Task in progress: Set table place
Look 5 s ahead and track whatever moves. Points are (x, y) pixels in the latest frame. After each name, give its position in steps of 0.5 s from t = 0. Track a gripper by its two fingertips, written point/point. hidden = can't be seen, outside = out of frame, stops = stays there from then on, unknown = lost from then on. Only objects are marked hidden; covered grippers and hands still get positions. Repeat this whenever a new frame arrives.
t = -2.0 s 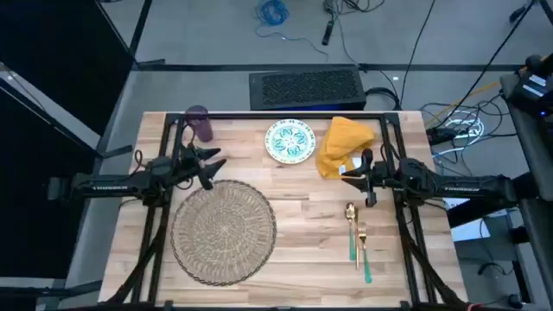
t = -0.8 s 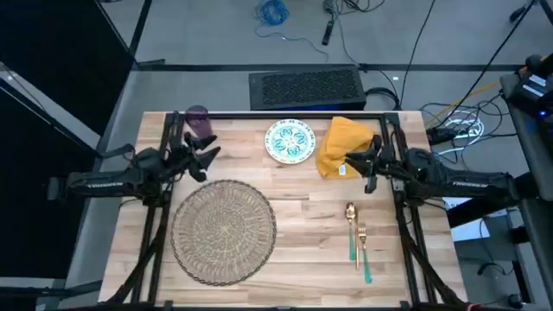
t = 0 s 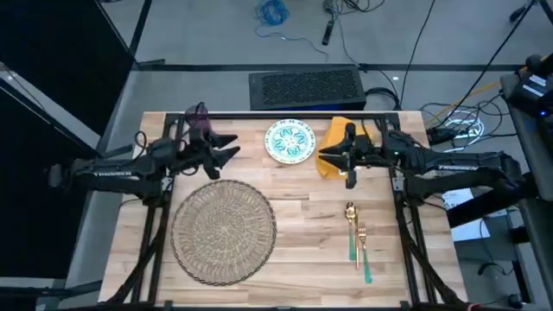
round woven placemat: (223, 232) (223, 232) (223, 232) (231, 231) (250, 224) (273, 212) (276, 210) stops
left gripper: (240, 149)/(238, 136) (226, 175)/(227, 164) (213, 201)/(216, 192) (221, 200)/(223, 195) (240, 193)/(242, 189) (264, 182)/(265, 178) (267, 174)/(268, 166) (265, 150)/(269, 139) (269, 142)/(272, 133) (275, 139)/(277, 132) (273, 139)/(275, 134)
right gripper: (318, 156)/(319, 150) (305, 174)/(306, 168) (293, 191)/(294, 187) (302, 179)/(302, 175) (306, 174)/(306, 171) (308, 175)/(309, 172) (311, 169)/(312, 164) (311, 150)/(309, 143) (314, 147)/(311, 139) stops

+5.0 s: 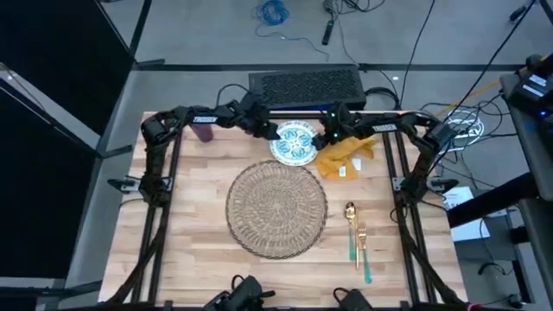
blue and white patterned plate: (294, 143) (284, 143) (283, 143) (283, 143) (283, 143) (281, 143) (282, 143) (282, 143) (281, 143) (282, 142) (284, 140)
left gripper: (273, 139)/(275, 134) (265, 141)/(267, 136) (261, 141)/(264, 135) (258, 141)/(262, 133) (260, 142)/(264, 134) stops

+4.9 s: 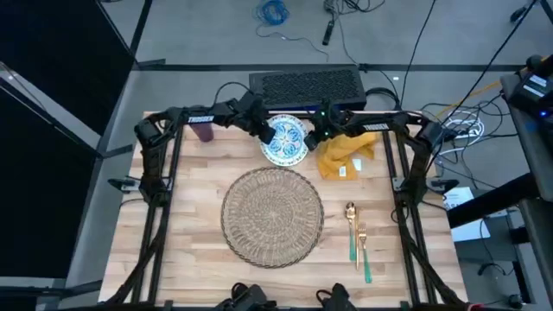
round woven placemat: (272, 218) (271, 219) (271, 219) (271, 220) (271, 220) (271, 222) (272, 226) (272, 231) (272, 233) stops
blue and white patterned plate: (284, 140) (285, 142) (285, 144) (284, 147) (277, 181) (273, 209) (274, 218) (275, 226) (276, 233) (275, 237) (274, 243)
left gripper: (264, 139)/(266, 136) (264, 140)/(266, 136) (263, 140)/(265, 137) (262, 141)/(265, 137) (260, 167)/(262, 164) (258, 191)/(261, 187) (258, 199)/(261, 195) (258, 207)/(260, 203) (256, 212)/(259, 207) (250, 211)/(254, 203) (246, 211)/(249, 204)
right gripper: (307, 145)/(306, 141) (307, 143)/(305, 139) (308, 145)/(306, 141) (308, 147)/(307, 142) (303, 177)/(301, 173) (298, 203)/(297, 198) (299, 210)/(298, 206) (300, 218)/(298, 213) (301, 222)/(298, 216) (300, 219)/(296, 212) (300, 214)/(297, 205)

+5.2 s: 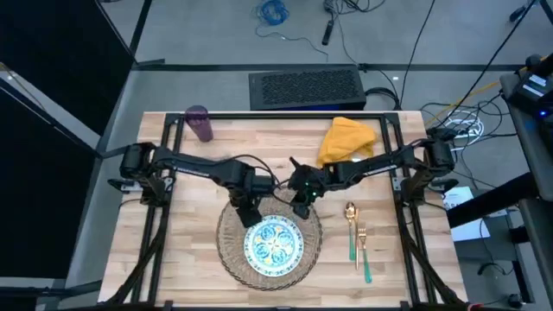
round woven placemat: (270, 237) (270, 237) (276, 223) (283, 208) (289, 194) (285, 193) (279, 189) (272, 186) (269, 184) (269, 185) (277, 191)
blue and white patterned plate: (274, 245) (274, 245) (281, 231) (288, 216) (295, 201) (290, 199) (285, 195) (278, 190) (275, 187) (275, 188) (282, 195)
left gripper: (245, 212)/(247, 206) (243, 214)/(245, 209) (248, 207)/(250, 202) (253, 199)/(255, 195) (257, 192)/(259, 188) (255, 188)/(257, 185) (250, 187)/(252, 183) (244, 188)/(245, 184) (241, 181)/(243, 175) (240, 177)/(241, 171) (241, 181)/(242, 176)
right gripper: (301, 211)/(297, 202) (304, 219)/(301, 211) (311, 220)/(308, 213) (318, 222)/(315, 215) (325, 224)/(321, 218) (324, 230)/(320, 223) (319, 225)/(315, 218) (311, 212)/(308, 205) (309, 212)/(306, 206) (309, 215)/(306, 209) (314, 223)/(311, 218)

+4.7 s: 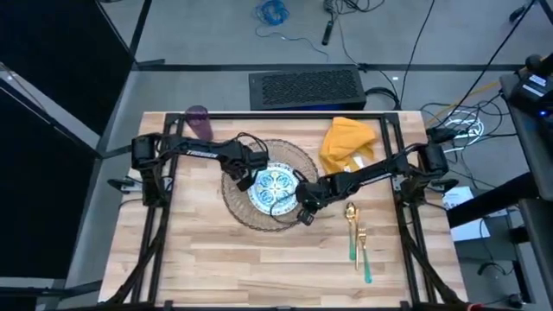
round woven placemat: (270, 185) (283, 195) (279, 191) (276, 188) (276, 188) (275, 188) (280, 193) (287, 201) (291, 203) (295, 206) (296, 206)
blue and white patterned plate: (276, 188) (287, 200) (282, 194) (279, 190) (278, 189) (277, 189) (284, 192) (292, 200) (294, 203) (299, 206) (300, 206)
left gripper: (239, 178)/(240, 173) (242, 182)/(244, 178) (242, 184)/(244, 179) (239, 181)/(241, 176) (240, 177)/(242, 172) (243, 177)/(245, 172) (241, 175)/(243, 171) (246, 178)/(248, 174) (249, 181)/(251, 177) (253, 184)/(255, 180) (253, 185)/(255, 181)
right gripper: (308, 214)/(306, 209) (317, 228)/(314, 224) (315, 228)/(313, 222) (316, 230)/(313, 223) (314, 222)/(311, 216) (306, 206)/(304, 200) (311, 216)/(308, 211) (317, 226)/(314, 221) (326, 232)/(323, 227) (330, 236)/(327, 231) (334, 242)/(330, 236)

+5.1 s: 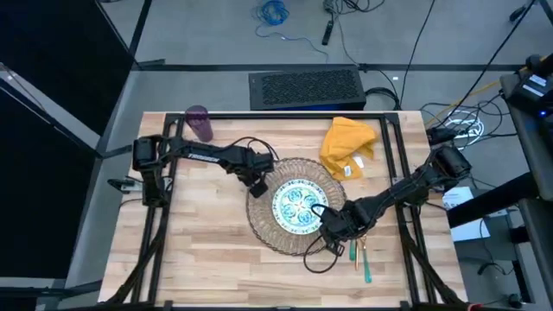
round woven placemat: (296, 206) (296, 206) (296, 206) (296, 206) (294, 205) (291, 204) (289, 202) (288, 203) (286, 204) stops
blue and white patterned plate: (300, 206) (300, 206) (300, 206) (300, 206) (294, 203) (289, 200) (286, 199) (285, 199) (284, 201) stops
left gripper: (253, 185)/(255, 181) (250, 182)/(251, 177) (251, 184)/(253, 179) (252, 188)/(254, 182) (253, 189)/(255, 183) (251, 186)/(253, 179) (244, 180)/(247, 172) (241, 180)/(243, 171) (237, 182)/(240, 173) (234, 184)/(237, 175) (232, 185)/(235, 177)
right gripper: (334, 243)/(331, 237) (326, 231)/(322, 225) (325, 232)/(321, 225) (323, 229)/(320, 223) (320, 223)/(317, 217) (319, 215)/(316, 208) (320, 193)/(317, 185) (321, 170)/(318, 163) (325, 169)/(322, 161) (329, 168)/(326, 159) (331, 168)/(327, 159)

